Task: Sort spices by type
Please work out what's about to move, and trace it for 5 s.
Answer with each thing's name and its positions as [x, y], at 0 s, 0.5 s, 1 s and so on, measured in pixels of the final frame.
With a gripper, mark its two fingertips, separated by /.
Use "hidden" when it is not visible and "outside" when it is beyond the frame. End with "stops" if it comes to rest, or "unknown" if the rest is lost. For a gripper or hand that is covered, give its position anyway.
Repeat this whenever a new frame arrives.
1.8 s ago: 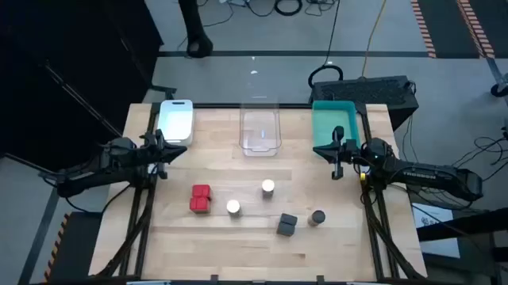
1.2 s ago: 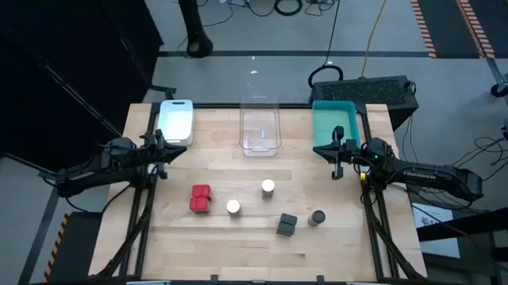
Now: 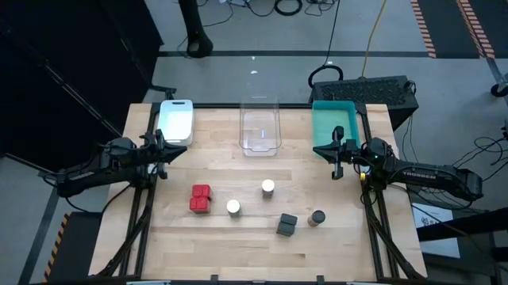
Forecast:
robot's left gripper: [187, 149]/[187, 149] [187, 149]/[187, 149] [187, 149]/[187, 149] [176, 127]/[176, 127] [167, 121]/[167, 121] [182, 118]/[182, 118] [216, 135]/[216, 135] [219, 146]/[219, 146] [219, 146]/[219, 146] [217, 140]/[217, 140] [207, 143]/[207, 143]
robot's right gripper: [313, 148]/[313, 148] [313, 148]/[313, 148] [314, 144]/[314, 144] [331, 118]/[331, 118] [308, 121]/[308, 121] [289, 127]/[289, 127] [278, 142]/[278, 142] [271, 146]/[271, 146] [280, 164]/[280, 164] [281, 180]/[281, 180] [274, 180]/[274, 180]

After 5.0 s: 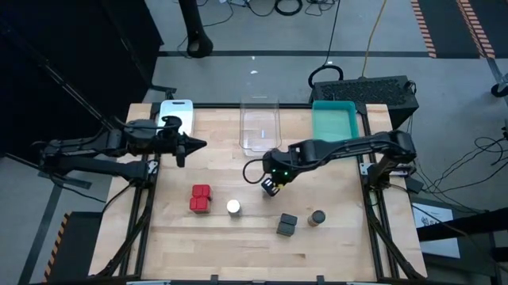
white-capped spice jar: [268, 188] [268, 188] [268, 188] [268, 188] [273, 188] [283, 186] [309, 149] [334, 112] [330, 113] [326, 114] [325, 116]
robot's left gripper: [207, 143]/[207, 143] [206, 142]/[206, 142] [206, 142]/[206, 142] [206, 143]/[206, 143] [206, 143]/[206, 143] [206, 143]/[206, 143] [205, 139]/[205, 139] [200, 119]/[200, 119] [196, 109]/[196, 109] stops
robot's right gripper: [274, 180]/[274, 180] [266, 184]/[276, 179] [261, 184]/[274, 179] [262, 191]/[276, 186] [265, 193]/[273, 190] [283, 188]/[291, 184] [316, 142]/[324, 139] [333, 115]/[342, 113] [323, 112]/[331, 110] [321, 113]/[328, 112] [321, 119]/[329, 118]

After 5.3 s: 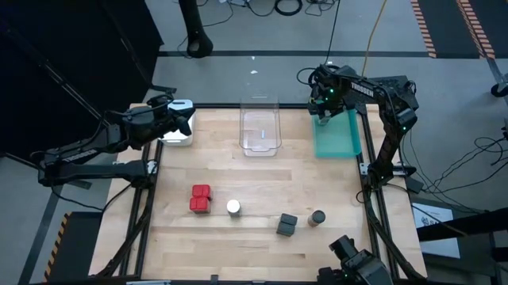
robot's left gripper: [195, 109]/[195, 109] [196, 109]/[196, 109] [199, 110]/[199, 110] [212, 124]/[212, 124] [203, 169]/[203, 169] [195, 187]/[195, 187] [199, 190]/[199, 190] [200, 189]/[200, 189] [201, 180]/[201, 180] [201, 181]/[201, 182] [200, 169]/[198, 183]
robot's right gripper: [321, 119]/[328, 118] [319, 119]/[331, 118] [323, 111]/[335, 110] [314, 105]/[324, 102] [303, 107]/[312, 103] [304, 105]/[313, 100] stops

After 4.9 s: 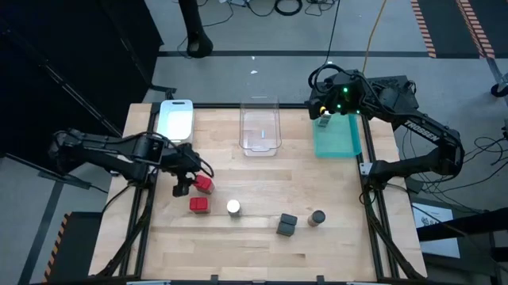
red spice tin: [204, 185] [204, 185] [204, 185] [204, 185] [204, 183] [196, 161] [185, 134] [177, 114] [179, 117] [180, 120] [181, 123]
robot's left gripper: [199, 170]/[198, 183] [202, 171]/[198, 185] [204, 172]/[200, 185] [205, 175]/[200, 189] [205, 175]/[202, 186] [203, 162]/[202, 173] [179, 118]/[188, 122] [170, 111]/[180, 112] [173, 114]/[183, 114] [175, 117]/[185, 116] [175, 118]/[185, 118]

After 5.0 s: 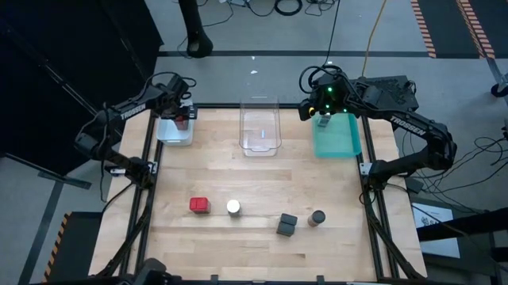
robot's left gripper: [175, 118]/[185, 118] [176, 122]/[186, 122] [175, 123]/[187, 123] [172, 119]/[185, 121] [186, 121]/[197, 125] [200, 119]/[209, 125] stops
robot's right gripper: [297, 106]/[307, 102] [297, 105]/[307, 102] [297, 105]/[307, 102] [297, 106]/[307, 102] [293, 106]/[302, 103] [280, 139]/[284, 132] [306, 192]/[307, 184] [301, 211]/[301, 211] [288, 215]/[288, 215] [288, 220]/[288, 220] [288, 220]/[288, 220]

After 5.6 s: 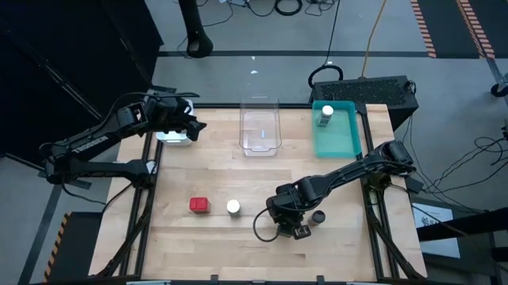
dark gray spice tin: hidden hidden [288, 221] [288, 221] [288, 221] [288, 221] [288, 221] [288, 221] [280, 190] [272, 159] [264, 128]
robot's right gripper: [286, 218]/[286, 218] [285, 213]/[285, 213] [290, 212]/[290, 212] [287, 214]/[289, 204] [285, 217]/[287, 204] [284, 216]/[286, 205] [284, 213]/[285, 205] [283, 213]/[284, 205] [291, 204]/[292, 199] [274, 143]/[275, 138] [264, 126]/[264, 121]

